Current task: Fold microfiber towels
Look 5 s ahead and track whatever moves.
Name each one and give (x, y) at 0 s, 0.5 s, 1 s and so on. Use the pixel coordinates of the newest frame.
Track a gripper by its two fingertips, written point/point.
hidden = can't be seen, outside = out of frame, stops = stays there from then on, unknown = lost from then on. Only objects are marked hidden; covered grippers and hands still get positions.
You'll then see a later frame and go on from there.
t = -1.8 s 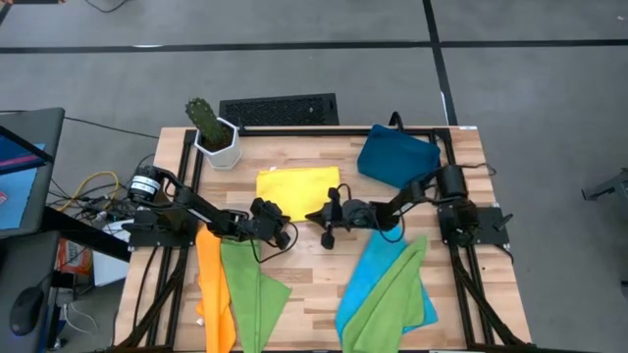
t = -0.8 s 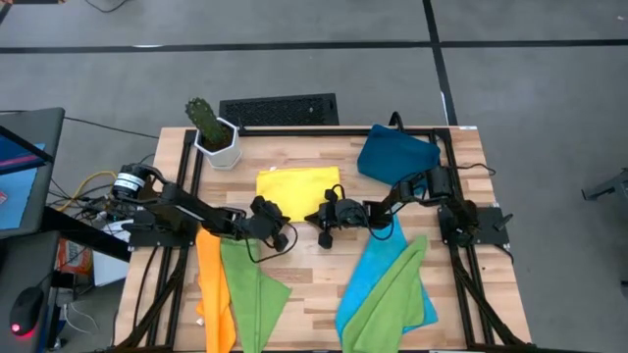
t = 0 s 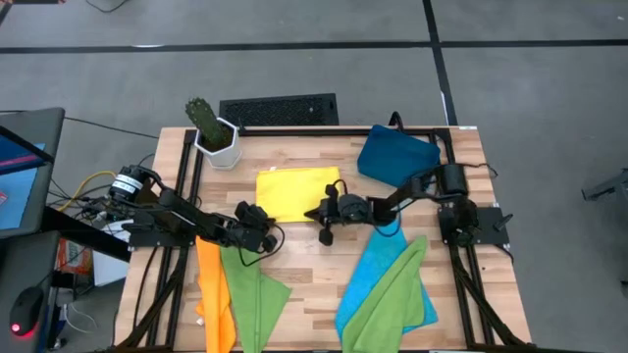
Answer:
robot's left gripper: (274, 222)/(274, 222) (274, 222)/(274, 222) (276, 222)/(276, 222) (289, 208)/(289, 208) (323, 220)/(323, 220) (322, 225)/(322, 225) (322, 225)/(322, 225) (322, 226)/(322, 226) (324, 221)/(324, 221) (317, 224)/(317, 224) (320, 230)/(320, 230)
robot's right gripper: (305, 215)/(305, 214) (329, 212)/(330, 212) (330, 214)/(330, 213) (327, 215)/(327, 214) (330, 217)/(330, 215) (331, 217)/(331, 215) (336, 218)/(336, 212) (337, 220)/(337, 211) (338, 218)/(338, 217) (341, 219)/(342, 214) (345, 220)/(346, 211)

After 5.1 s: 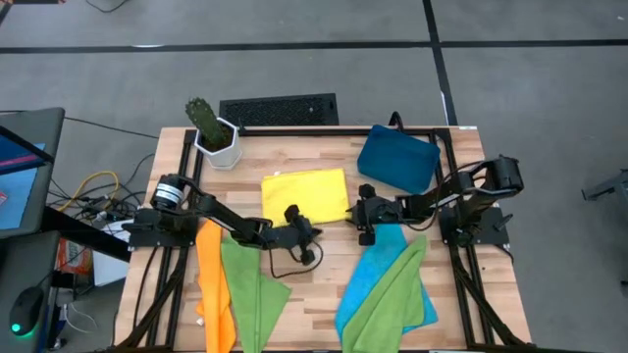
robot's right gripper: (346, 220)/(346, 211) (347, 219)/(347, 217) (342, 215)/(342, 214) (325, 218)/(325, 217) (332, 215)/(332, 214) (333, 222)/(333, 220) (332, 221)/(332, 220) (329, 234)/(328, 232) (326, 232)/(326, 230) (322, 231)/(322, 229) (317, 234)/(317, 232)

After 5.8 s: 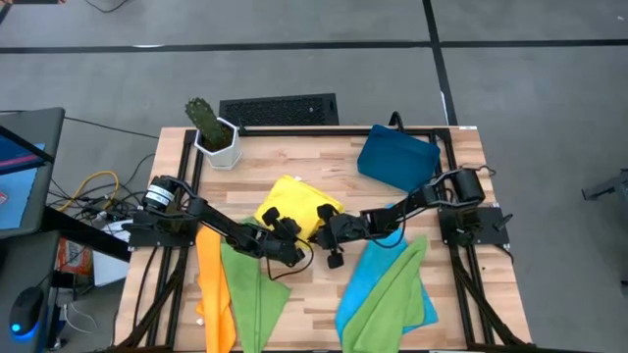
robot's left gripper: (300, 228)/(300, 228) (300, 228)/(300, 228) (300, 225)/(300, 225) (306, 233)/(306, 233) (305, 234)/(305, 234) (305, 235)/(305, 235) (306, 235)/(306, 235) (309, 237)/(309, 237) (301, 229)/(306, 238) (307, 228)/(311, 237) (306, 233)/(307, 235)
robot's right gripper: (308, 242)/(308, 240) (306, 245)/(306, 243) (305, 246)/(303, 237) (301, 241)/(299, 228) (303, 236)/(300, 223) (326, 222)/(323, 210) (320, 212)/(318, 201) (322, 207)/(321, 195) (331, 210)/(330, 198) stops

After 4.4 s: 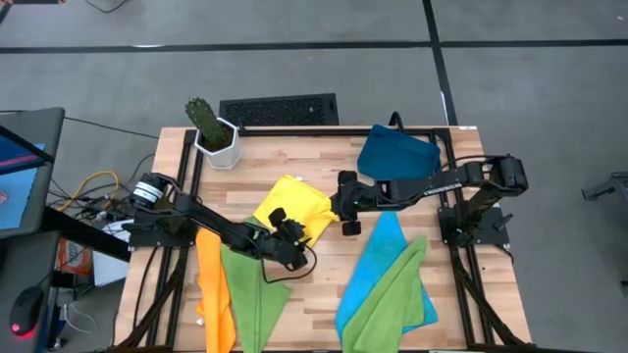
robot's left gripper: (306, 227)/(311, 238) (307, 232)/(308, 236) (303, 231)/(303, 231) (297, 228)/(297, 228) stops
robot's right gripper: (331, 210)/(330, 198) (332, 210)/(331, 199) (330, 218)/(329, 206) (334, 220)/(333, 208) (340, 224)/(339, 213) (338, 224)/(338, 214) (337, 224)/(337, 217) (336, 217)/(336, 216) (333, 203)/(333, 201) (332, 199)/(332, 193) (346, 208)/(347, 199)

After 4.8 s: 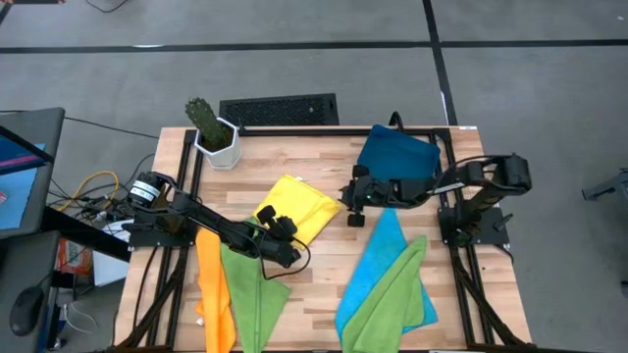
yellow microfiber towel: (296, 211) (296, 211) (296, 211) (296, 211) (295, 210) (290, 210) (286, 210) (283, 209) stops
robot's left gripper: (295, 228)/(295, 228) (295, 228)/(295, 228) (294, 229)/(294, 229) (294, 229)/(294, 229) (292, 221)/(292, 221) (284, 226)/(284, 226) (272, 225)/(272, 225) (264, 223)/(264, 223) (259, 224)/(259, 224) stops
robot's right gripper: (338, 200)/(339, 191) (343, 215)/(344, 206) (338, 201)/(339, 194) (339, 187)/(341, 180) (339, 189)/(341, 182) (339, 192)/(341, 185) (339, 192)/(341, 185) (338, 192)/(340, 185) (335, 197)/(337, 190) (319, 202)/(319, 195) (304, 206)/(304, 199)

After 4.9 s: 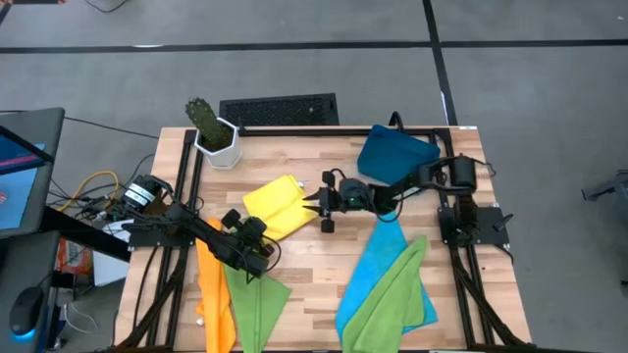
yellow microfiber towel: (281, 208) (281, 208) (276, 205) (275, 207) (275, 208) (276, 208) (297, 212) (314, 212) stops
robot's left gripper: (259, 224)/(259, 224) (259, 223)/(259, 223) (248, 208)/(248, 208) (260, 217)/(260, 217) (254, 217)/(254, 217) (256, 217)/(256, 217) (279, 227)/(279, 227) (296, 222)/(297, 223) (304, 218)/(309, 225) stops
robot's right gripper: (303, 206)/(303, 199) (308, 205)/(309, 198) (307, 203)/(308, 196) (302, 208)/(303, 202) (292, 207)/(293, 199) (294, 208)/(294, 201) (318, 208)/(319, 202) (335, 213)/(336, 207) (333, 206)/(333, 196) stops

